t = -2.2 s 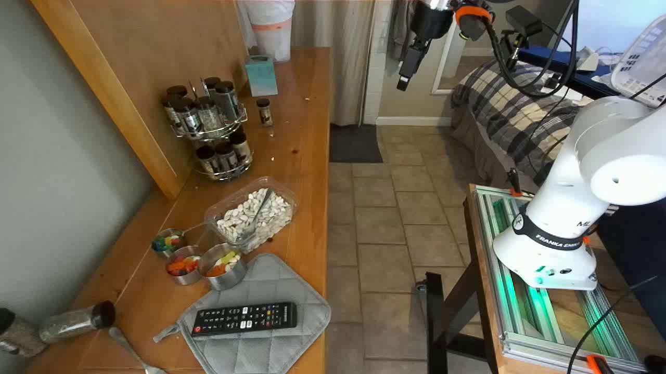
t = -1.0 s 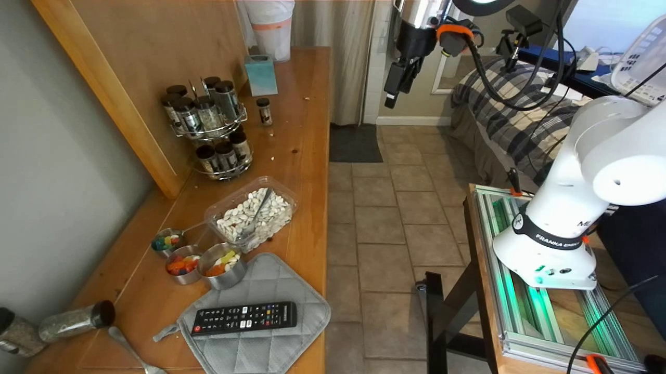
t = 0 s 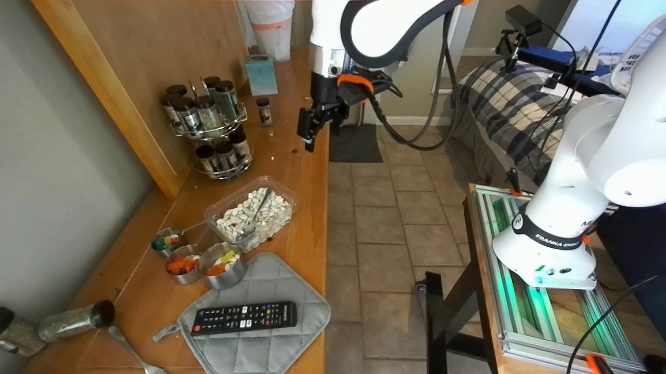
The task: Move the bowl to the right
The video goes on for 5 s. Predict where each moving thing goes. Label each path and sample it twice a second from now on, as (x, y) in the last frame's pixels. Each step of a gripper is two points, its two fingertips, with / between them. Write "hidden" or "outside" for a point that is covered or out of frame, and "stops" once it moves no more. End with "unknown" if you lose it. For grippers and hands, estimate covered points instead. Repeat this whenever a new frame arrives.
clear plastic container of white beans: (252, 215) (252, 215) (252, 215) (252, 215) (250, 216) (248, 216) (246, 217) (246, 217) (247, 217) (247, 214) (247, 202)
gripper: (335, 137)/(312, 150) (313, 160)/(289, 175) (314, 158)/(290, 172) (313, 163)/(289, 177) (307, 176)/(287, 187) (296, 182)/(287, 187) (285, 186)/(277, 190) (282, 192)/(276, 196) (284, 196)/(278, 199) (280, 196)/(279, 196) (277, 181)/(277, 181)

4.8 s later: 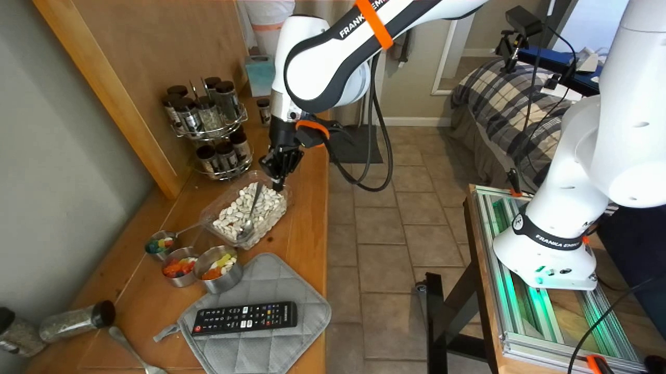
clear plastic container of white beans: (247, 210) (249, 194) (255, 189) (264, 180) (279, 155) (293, 134) (309, 117) (316, 113) (319, 108) (323, 94) (319, 78)
metal spoon: (251, 213) (253, 198) (257, 193) (266, 184) (280, 158) (295, 135) (310, 117) (317, 113) (320, 108) (324, 94) (320, 77)
gripper: (278, 189)/(278, 190) (277, 171)/(276, 171) (285, 171)/(284, 171) (291, 162)/(290, 162) (306, 139)/(305, 139) (323, 120)/(322, 119) (340, 107)/(340, 107) (347, 105)/(347, 104) (348, 105)/(347, 105) (350, 89)/(349, 88) (343, 72)/(343, 72)

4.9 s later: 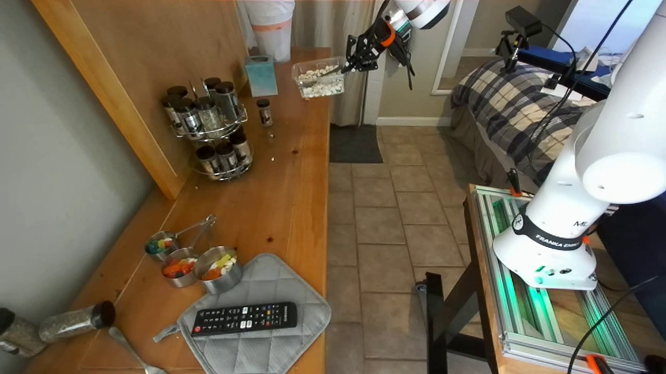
clear plastic container of white beans: (319, 78) (317, 76) (307, 84) (298, 88) (290, 93) (282, 97) stops
metal spoon: (321, 77) (318, 75) (308, 83) (300, 87) (291, 92) (283, 96) stops
gripper: (344, 74)/(343, 73) (340, 73)/(340, 72) (328, 80)/(327, 79) (314, 87)/(313, 87) (305, 90)/(305, 89) (302, 94)/(301, 94) (302, 94)/(301, 94) (304, 95)/(304, 95) (308, 94)/(305, 93) (313, 90)/(297, 85) (310, 70)/(288, 66)

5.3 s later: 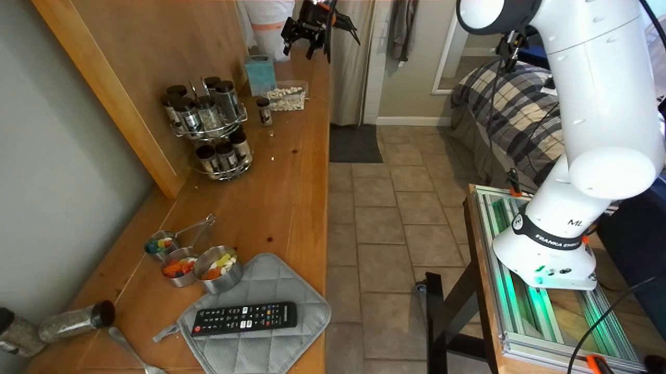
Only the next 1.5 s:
gripper: (308, 58)/(287, 55) (318, 54)/(301, 54) (330, 44)/(319, 48) (353, 52)/(348, 58)

